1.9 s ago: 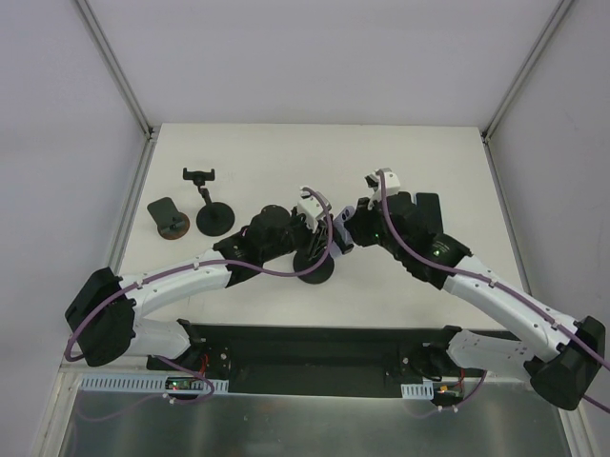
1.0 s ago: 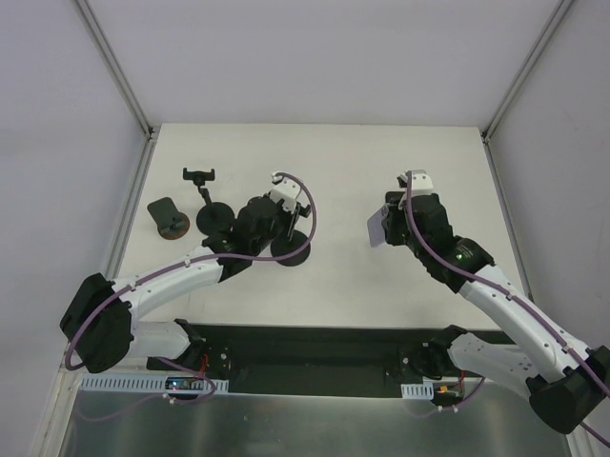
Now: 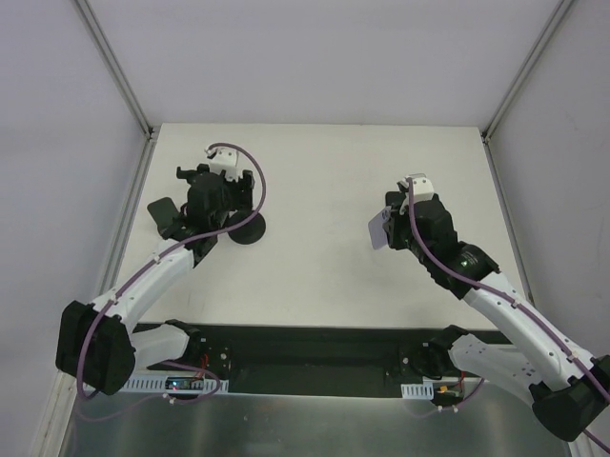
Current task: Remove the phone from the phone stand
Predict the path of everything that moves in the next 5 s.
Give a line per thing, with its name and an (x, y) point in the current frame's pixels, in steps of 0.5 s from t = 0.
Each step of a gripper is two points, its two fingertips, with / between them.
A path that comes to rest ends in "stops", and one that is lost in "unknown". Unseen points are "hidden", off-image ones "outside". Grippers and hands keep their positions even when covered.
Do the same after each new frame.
lavender phone: (380, 227) (370, 229) (354, 228) (336, 225) (333, 229) (333, 230) (333, 231) (332, 231) (332, 231) (356, 227) (367, 221)
robot's left gripper: (223, 180)/(250, 184) (257, 183)/(289, 203) (314, 226)/(333, 258) (312, 229)/(327, 254) (314, 234)/(315, 236) (317, 242)/(319, 244) (322, 246)/(324, 247) (327, 250)/(328, 252) (326, 249)/(328, 251) (305, 220)/(327, 237) (254, 186)/(288, 198)
robot's right gripper: (386, 224)/(389, 223) (379, 225)/(382, 225) (362, 223)/(364, 223) (343, 221)/(345, 222) (340, 221)/(345, 225) (339, 209)/(362, 215) (337, 213)/(364, 214) (325, 220)/(351, 219) (325, 225)/(343, 224) (346, 216)/(371, 213) (359, 209)/(383, 205)

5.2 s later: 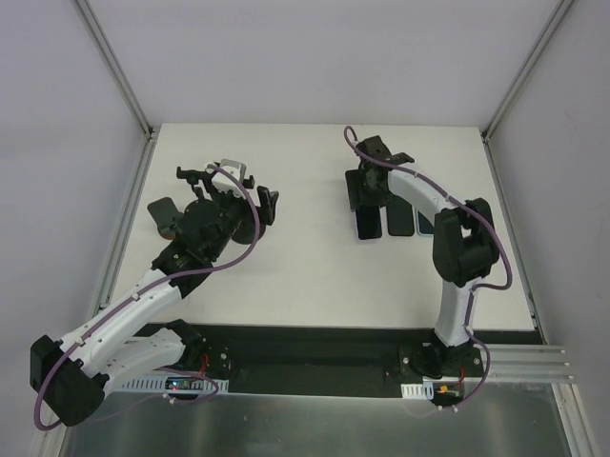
robot's left gripper: (241, 180)/(277, 190) (239, 179)/(274, 189) (239, 179)/(274, 189) (238, 178)/(273, 188) (237, 178)/(273, 188) (233, 176)/(268, 185) (214, 171)/(251, 177) stops
robot's right gripper: (356, 209)/(379, 205) (356, 211)/(378, 209) (358, 210)/(379, 208) (359, 209)/(381, 208) (359, 208)/(381, 207) (359, 207)/(381, 207) (357, 187)/(386, 188) (363, 204)/(393, 203) (356, 218)/(385, 217) (355, 221)/(379, 219) (356, 223)/(379, 222)

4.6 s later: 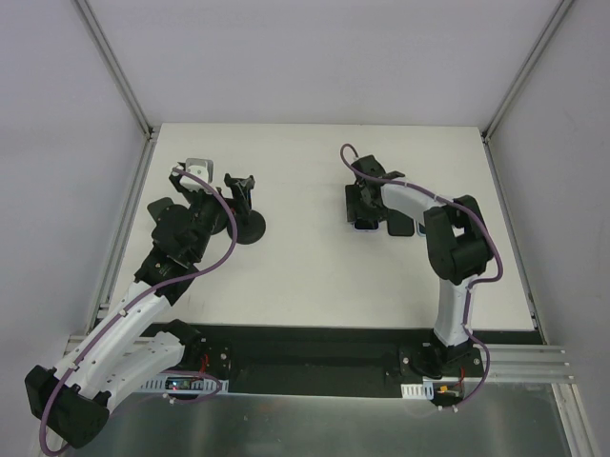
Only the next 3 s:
robot's left gripper: (211, 171)/(249, 177) (212, 172)/(250, 177) (212, 171)/(249, 177) (160, 170)/(203, 164) (99, 202)/(144, 187) (112, 229)/(153, 212) (110, 232)/(150, 213)
robot's right gripper: (355, 221)/(378, 220) (356, 223)/(380, 222) (354, 224)/(383, 222) (381, 183)/(417, 183) (450, 209)/(489, 221) (461, 231)/(500, 244) (458, 228)/(496, 240)

